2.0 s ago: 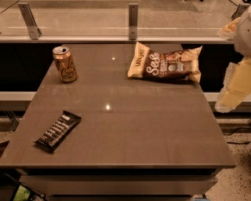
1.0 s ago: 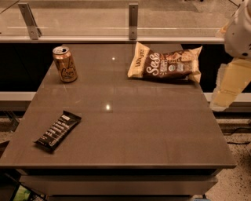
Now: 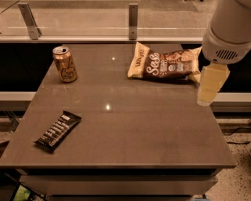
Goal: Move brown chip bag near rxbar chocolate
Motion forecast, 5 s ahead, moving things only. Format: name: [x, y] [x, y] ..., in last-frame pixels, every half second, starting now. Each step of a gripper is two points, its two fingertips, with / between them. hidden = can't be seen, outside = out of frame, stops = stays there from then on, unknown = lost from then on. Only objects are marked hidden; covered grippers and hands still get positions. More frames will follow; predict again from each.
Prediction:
robot gripper with yellow fingers: [203, 104]/[209, 39] [203, 97]/[210, 37] [202, 90]/[209, 35] [197, 85]/[203, 32] [191, 81]/[195, 31] [185, 80]/[187, 31] [178, 80]/[181, 33] [173, 81]/[175, 37] [170, 84]/[172, 41] [169, 86]/[170, 46] [168, 85]/[169, 49]

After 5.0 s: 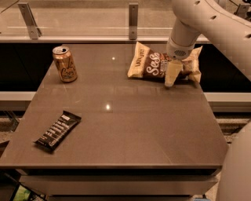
brown chip bag: [165, 64] [165, 64] [165, 63] [165, 62] [165, 63] [166, 64] [167, 67] [165, 65] [160, 67] [150, 76] [141, 86]
robot gripper with yellow fingers: [168, 85]/[169, 49] [168, 79]/[169, 57] [168, 76]/[169, 61] [169, 74]/[169, 64] [169, 74]/[169, 64] [169, 74]/[170, 65] [170, 75]/[171, 66] [169, 74]/[170, 64] [162, 77]/[163, 66] [153, 86]/[154, 75] [144, 96]/[145, 85]

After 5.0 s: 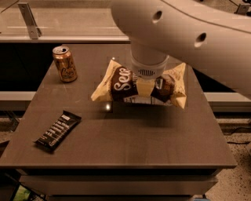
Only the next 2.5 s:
brown chip bag: [141, 86] [131, 96] [123, 107] [119, 114] stops
robot gripper with yellow fingers: [144, 96]/[145, 85] [133, 107]/[135, 96] [125, 118]/[128, 107] [121, 125]/[124, 114] [121, 125]/[124, 114] [121, 124]/[124, 112]

